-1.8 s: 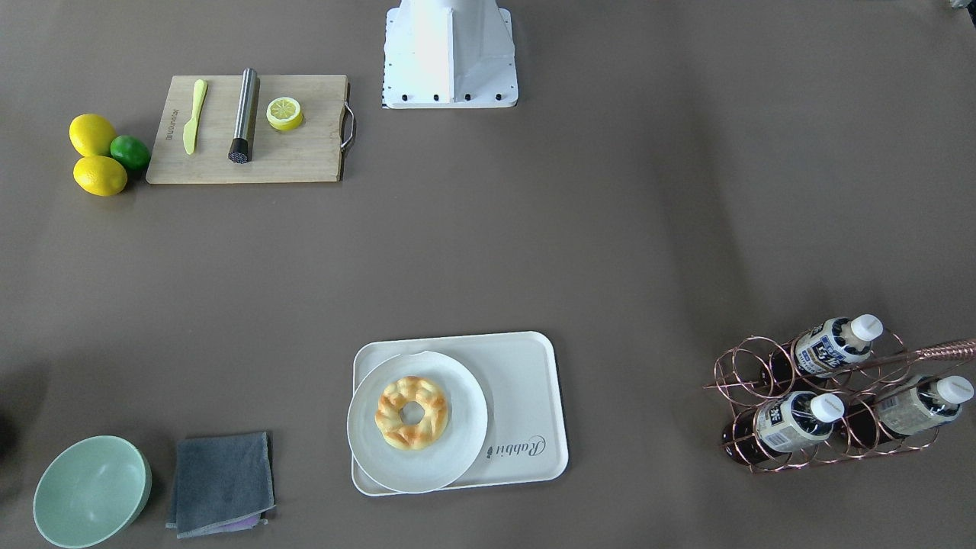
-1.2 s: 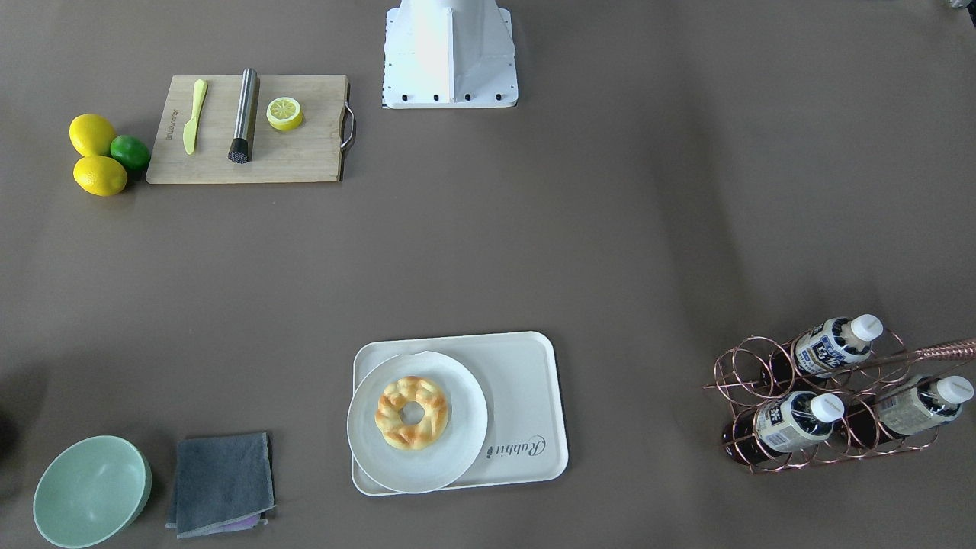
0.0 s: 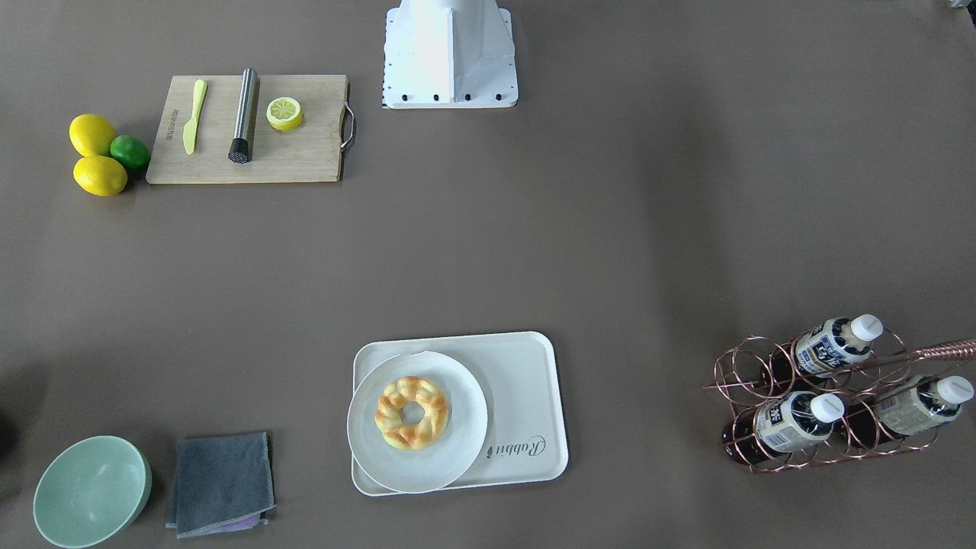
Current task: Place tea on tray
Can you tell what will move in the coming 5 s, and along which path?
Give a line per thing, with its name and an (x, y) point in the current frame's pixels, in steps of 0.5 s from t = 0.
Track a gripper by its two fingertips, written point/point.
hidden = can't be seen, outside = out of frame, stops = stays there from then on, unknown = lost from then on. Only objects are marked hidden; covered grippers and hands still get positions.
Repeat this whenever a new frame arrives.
robot's left gripper: outside outside outside outside outside/(972, 202) (931, 250)/(870, 232) (912, 289)/(846, 276) (908, 325)/(842, 314) (906, 339)/(848, 331) (904, 338)/(850, 331) (890, 336)/(838, 329)
robot's right gripper: outside outside outside outside outside (149, 263)/(84, 293) (174, 263)/(109, 294) stops

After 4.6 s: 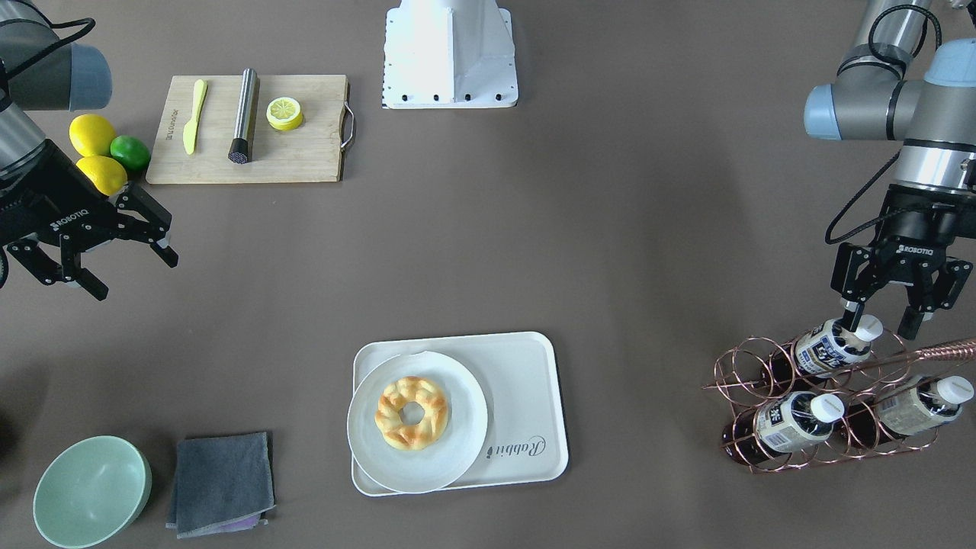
dark tea bottle with white cap: (819, 351) (819, 351) (819, 351) (829, 348) (864, 337) (890, 322) (845, 268) (765, 226) (577, 226) (499, 230) (468, 228)
robot's left gripper: (904, 338)/(849, 330) (886, 337)/(836, 329) (879, 335)/(843, 330) (875, 334)/(851, 330) (892, 323)/(867, 319) outside/(953, 288) outside (849, 191)/(819, 181) (615, 199)/(588, 190) (514, 204)/(490, 196) (477, 189)/(455, 182)
robot's right gripper: (174, 265)/(109, 295) (174, 265)/(109, 295) (175, 264)/(109, 294) (175, 263)/(110, 294) (175, 263)/(109, 294) (174, 263)/(109, 293) (174, 262)/(109, 293) (186, 256)/(120, 289) (254, 240)/(189, 280) (306, 235)/(243, 276) (313, 236)/(249, 276)

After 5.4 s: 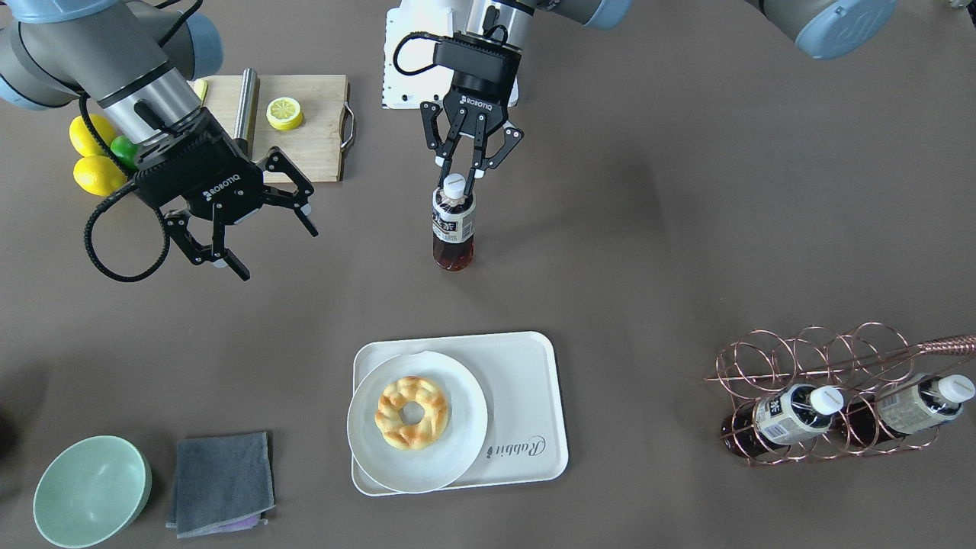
robot's left gripper: (464, 192)/(443, 184) (458, 193)/(437, 186) (469, 197)/(436, 186) (498, 175)/(437, 150) (609, 186)/(546, 158) (718, 201)/(655, 173) (728, 207)/(665, 180) stops
robot's right gripper: (314, 236)/(251, 276) (314, 236)/(252, 276) (314, 236)/(252, 276) (329, 232)/(267, 273) (405, 210)/(343, 249) (451, 197)/(390, 231) (466, 187)/(408, 214) (467, 186)/(415, 209) (462, 193)/(418, 212) (462, 193)/(422, 211) (457, 195)/(436, 205)

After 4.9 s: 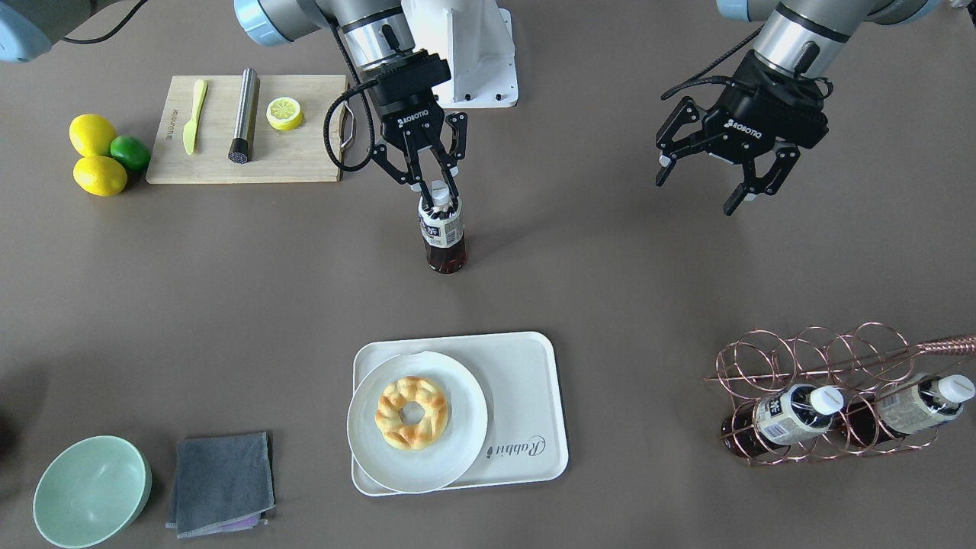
dark tea bottle with white cap: (442, 230) (451, 244) (474, 273) (510, 318) (514, 343) (517, 368) (518, 378) stops
robot's left gripper: (723, 210)/(661, 183) (723, 209)/(660, 182) (750, 205)/(687, 178) (881, 199)/(818, 173) (928, 200)/(864, 174) (929, 200)/(865, 174) (931, 200)/(867, 175) outside/(946, 181) outside outside outside
robot's right gripper: (456, 197)/(433, 207) (462, 196)/(441, 206) (488, 238)/(462, 247) (543, 303)/(516, 309) (544, 356)/(519, 363) (544, 363)/(518, 370) (556, 352)/(493, 370) (393, 368)/(321, 388) (112, 318)/(39, 334) outside outside

